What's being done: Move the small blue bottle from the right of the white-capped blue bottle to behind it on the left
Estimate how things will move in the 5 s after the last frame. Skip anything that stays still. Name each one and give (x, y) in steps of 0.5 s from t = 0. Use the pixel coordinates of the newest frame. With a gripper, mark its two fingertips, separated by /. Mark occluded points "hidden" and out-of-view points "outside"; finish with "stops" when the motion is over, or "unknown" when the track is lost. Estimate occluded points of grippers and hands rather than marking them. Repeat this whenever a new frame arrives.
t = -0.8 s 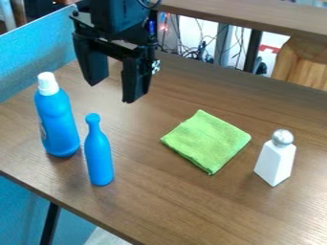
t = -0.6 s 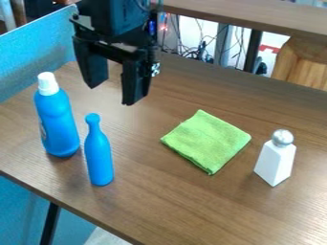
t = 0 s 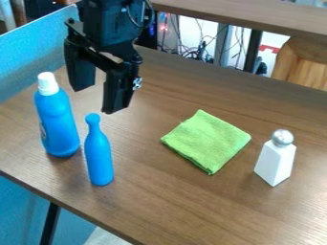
small blue bottle: (98, 152) (98, 152) (98, 152) (98, 152) (97, 151) (103, 117) (126, 41) (81, 29) (59, 40) (48, 61) (36, 76)
black robot gripper: (85, 88)/(112, 110) (77, 106)/(103, 128) (73, 111)/(98, 133) (75, 124)/(99, 143) (81, 131)/(95, 142) (85, 99)/(99, 105) (106, 22)/(120, 26) (62, 10)/(75, 14) (43, 23)/(55, 26) (33, 45)/(45, 47) (21, 61)/(33, 63)

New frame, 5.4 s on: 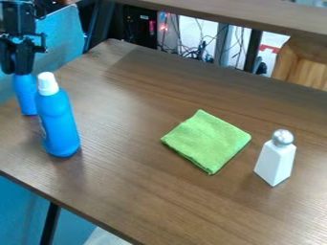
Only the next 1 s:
black robot gripper: (11, 72)/(21, 74) (5, 54)/(24, 57) (0, 37)/(26, 41)

